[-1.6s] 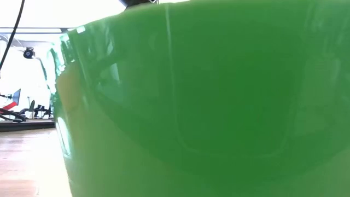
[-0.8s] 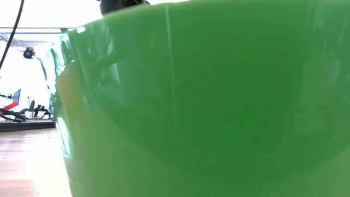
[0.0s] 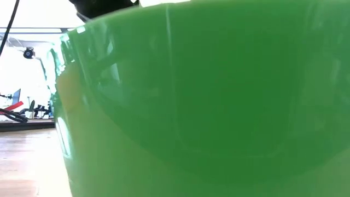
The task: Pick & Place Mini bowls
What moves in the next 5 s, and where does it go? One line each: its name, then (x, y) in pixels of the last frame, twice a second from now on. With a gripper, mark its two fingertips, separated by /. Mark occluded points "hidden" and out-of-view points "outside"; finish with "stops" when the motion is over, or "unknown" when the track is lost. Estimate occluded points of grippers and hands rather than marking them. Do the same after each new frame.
green plastic mini bowl: (208, 103) (208, 103) (208, 103) (195, 94) (142, 76) (219, 71) (208, 53) (202, 43) (202, 43) (204, 41) (205, 42)
left gripper: (118, 63)/(150, 60) (124, 67)/(157, 62) (139, 77)/(156, 74) (147, 79)/(154, 77) (164, 71)/(168, 68) (195, 57)/(198, 53) (194, 41)/(197, 37) (193, 32)/(197, 29) (192, 33)/(196, 29) (191, 30)/(194, 27) (192, 30)/(188, 27)
right gripper: outside outside outside outside (256, 21)/(258, 22) (255, 21)/(258, 23) (254, 13)/(256, 15) (242, 9)/(244, 11) (218, 13)/(222, 15) (215, 25)/(221, 23) (213, 32)/(217, 31)

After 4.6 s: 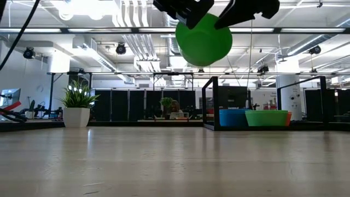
green plastic mini bowl: (204, 41) (206, 42) (213, 52) (240, 59) (261, 77) (261, 94) (265, 102) (264, 104) (266, 109) stops
left gripper: (190, 30)/(194, 27) (192, 30)/(186, 27) (191, 31)/(184, 26) (191, 33)/(185, 27) (195, 30)/(188, 25) (196, 26)/(189, 21) (195, 22)/(188, 17) (194, 18)/(187, 14) (193, 19)/(187, 14) (193, 22)/(186, 18) (193, 23)/(186, 18)
right gripper: (215, 27)/(220, 25) (213, 33)/(216, 32) (216, 43)/(218, 44) (240, 52)/(242, 53) (262, 70)/(264, 70) (264, 88)/(266, 88) (268, 96)/(270, 96) (266, 96)/(268, 96) (265, 95)/(267, 94) (260, 89)/(262, 89) (261, 97)/(264, 97)

